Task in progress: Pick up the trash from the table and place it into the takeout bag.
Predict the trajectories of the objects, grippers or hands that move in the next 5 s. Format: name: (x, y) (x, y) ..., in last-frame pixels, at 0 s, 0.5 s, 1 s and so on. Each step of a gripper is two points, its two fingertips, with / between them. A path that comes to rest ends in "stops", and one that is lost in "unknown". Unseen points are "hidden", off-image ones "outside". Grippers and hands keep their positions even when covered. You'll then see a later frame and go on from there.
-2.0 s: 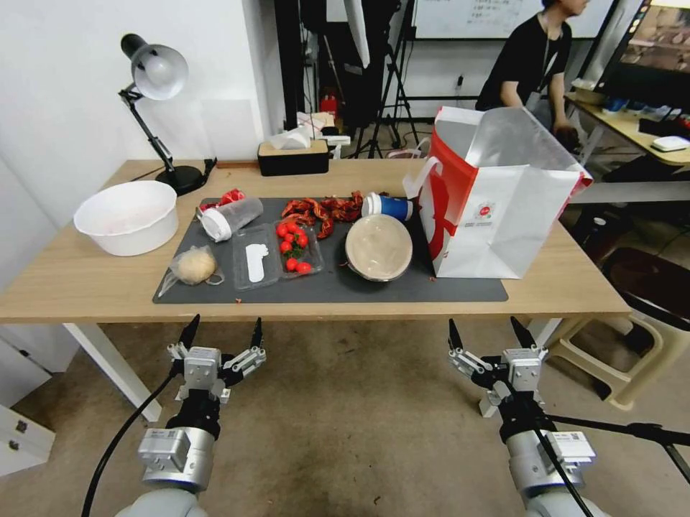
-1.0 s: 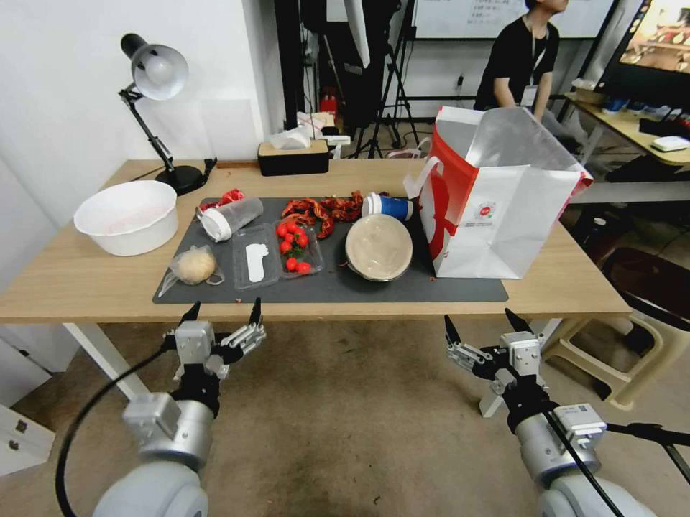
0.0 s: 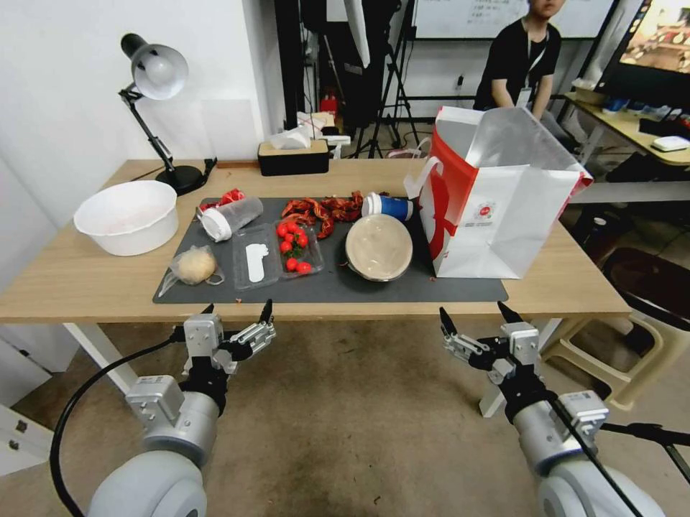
beige bowl: (378, 249) (378, 249) (378, 249) (377, 248) (372, 246) (371, 224) (440, 101) (509, 92) hidden hidden hidden
blue paper cup with white lid: (387, 208) (387, 208) (387, 208) (387, 208) (388, 208) (392, 213) (396, 226) stops
robot's left gripper: (215, 307)/(271, 302) (215, 310)/(270, 305) (208, 313)/(263, 308) (204, 317)/(259, 310) (202, 318)/(258, 311) (196, 317)/(253, 309) (192, 317)/(251, 308) stops
robot's right gripper: (496, 303)/(441, 308) (474, 288)/(431, 278) (409, 276)/(383, 251) (398, 271)/(377, 250) (396, 264)/(390, 258) (400, 240)/(398, 240) (481, 129)/(479, 129) (549, 111)/(545, 111) (550, 126)/(515, 128) (547, 128)/(491, 130) (505, 210)/(448, 223)

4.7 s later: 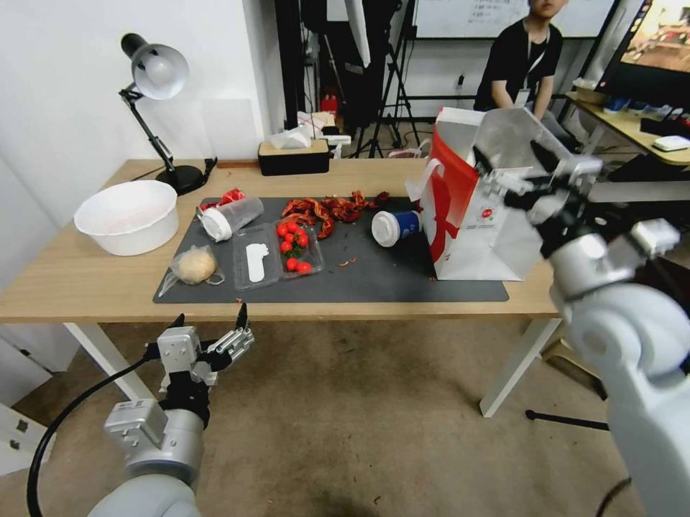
robot's left gripper: (186, 316)/(245, 306) (189, 323)/(248, 314) (195, 330)/(251, 323) (192, 330)/(249, 322) (187, 330)/(245, 321) (183, 331)/(241, 321) (184, 331)/(242, 321) (181, 333)/(239, 323) stops
robot's right gripper: (532, 144)/(474, 150) (504, 250)/(448, 263) (479, 314)/(429, 324) (479, 313)/(429, 323) (421, 259)/(374, 274) (395, 237)/(349, 250) (403, 230)/(358, 238) (404, 218)/(360, 224) (402, 222)/(359, 227) stops

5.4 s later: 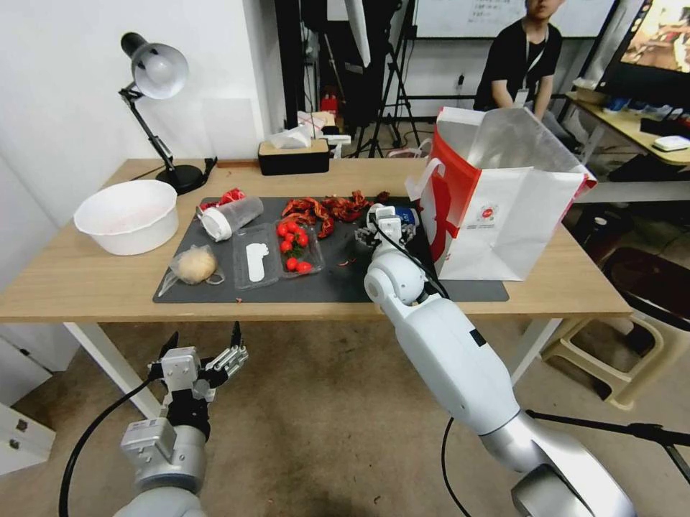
blue paper cup with white lid: (391, 221) (389, 215) (385, 210) (377, 205) (372, 203) hidden hidden hidden hidden hidden hidden
robot's right gripper: (401, 222)/(364, 224) (391, 219)/(376, 220) (386, 218)/(380, 218) (388, 205)/(382, 205) (376, 216)/(369, 216) (472, 91)/(464, 89) (521, 107)/(509, 103) (533, 124)/(489, 116) (530, 121)/(471, 118) (509, 196)/(449, 207) (499, 259)/(443, 270)

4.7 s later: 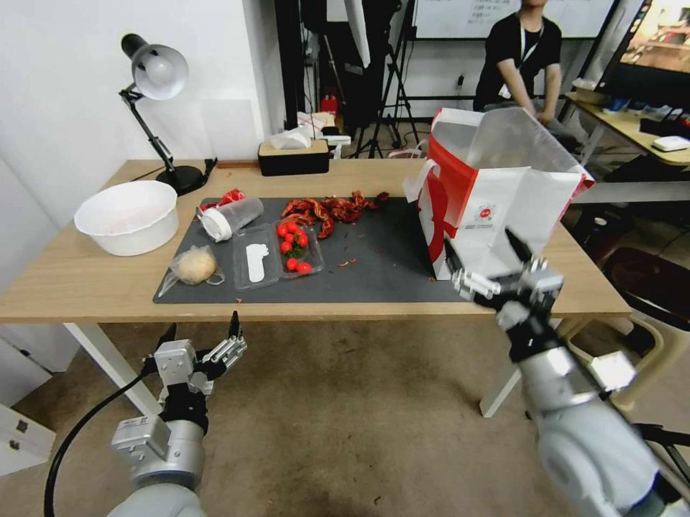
bun in clear plastic bag: (194, 267) (194, 267) (194, 267) (194, 267) (194, 267) (194, 267) (197, 266) (225, 228) (288, 165) (422, 103) (511, 91)
robot's left gripper: (178, 325)/(236, 313) (177, 323)/(235, 312) (175, 318)/(233, 306) (165, 272)/(218, 266) (170, 254)/(217, 251) (175, 262)/(219, 257) (185, 271)/(214, 268) (211, 238)/(216, 238) (282, 164)/(284, 164) (409, 75)/(411, 76) (514, 83)/(517, 85)
robot's right gripper: (505, 231)/(446, 241) (497, 271)/(442, 282) (480, 320)/(429, 330) (463, 315)/(414, 326) (453, 311)/(405, 322) (454, 311)/(405, 323) (457, 311)/(408, 323) (459, 310)/(409, 321) (456, 309)/(406, 321) (451, 314)/(401, 326) (453, 319)/(402, 330)

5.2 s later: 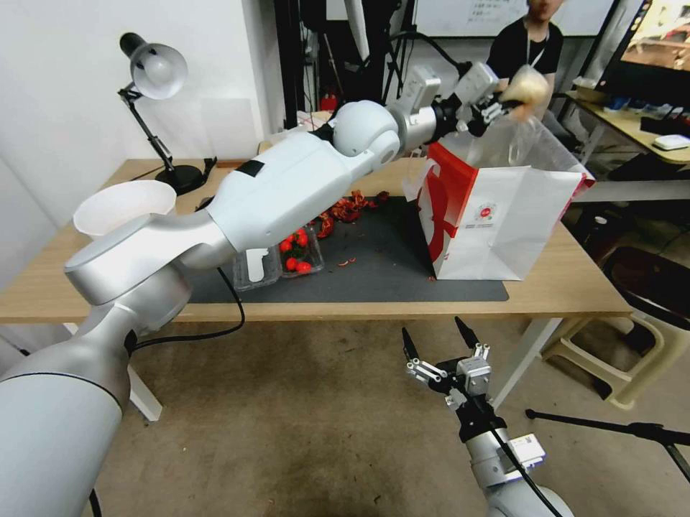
bun in clear plastic bag: (526, 98) (512, 120) hidden hidden hidden hidden hidden hidden hidden hidden hidden
robot's left gripper: (522, 99)/(524, 101) (499, 111)/(512, 134) (486, 94)/(515, 139) (424, 99)/(470, 123) (280, 154)/(329, 160) (217, 205)/(267, 207) (201, 235)/(252, 233) (196, 274)/(247, 268) (193, 238)/(240, 230) (203, 214)/(245, 207) (194, 217)/(235, 210)
robot's right gripper: (454, 319)/(404, 331) (451, 322)/(400, 335) (448, 320)/(398, 333) (448, 325)/(399, 338) (445, 327)/(395, 341) (442, 328)/(393, 343) (444, 329)/(395, 343) (441, 329)/(392, 344) (440, 326)/(391, 340) stops

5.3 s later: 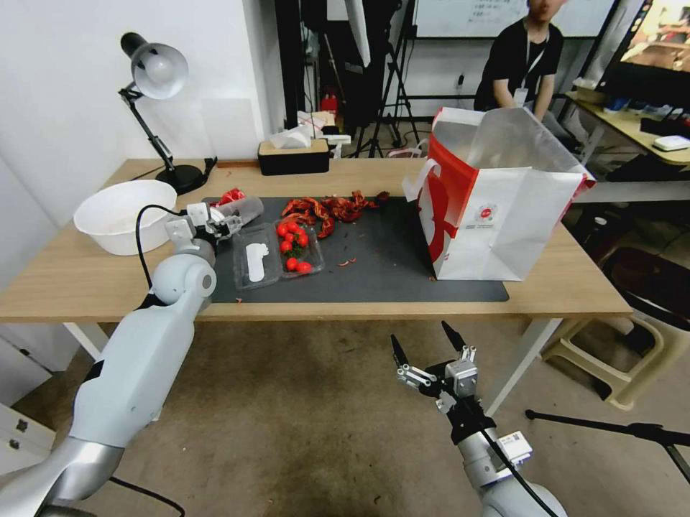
clear plastic cup with white lid: (231, 218) (228, 215) (226, 210) (229, 200) (253, 157) (395, 101) (511, 64) (519, 101) (511, 114) hidden hidden
robot's left gripper: (198, 219)/(238, 211) (200, 225)/(238, 215) (211, 223)/(230, 218) (219, 220)/(224, 219) (235, 186)/(240, 185) (331, 110)/(336, 112) (470, 76)/(474, 81) (478, 100)/(480, 106) (473, 105)/(476, 115) (460, 96)/(471, 134) (348, 100)/(391, 117)

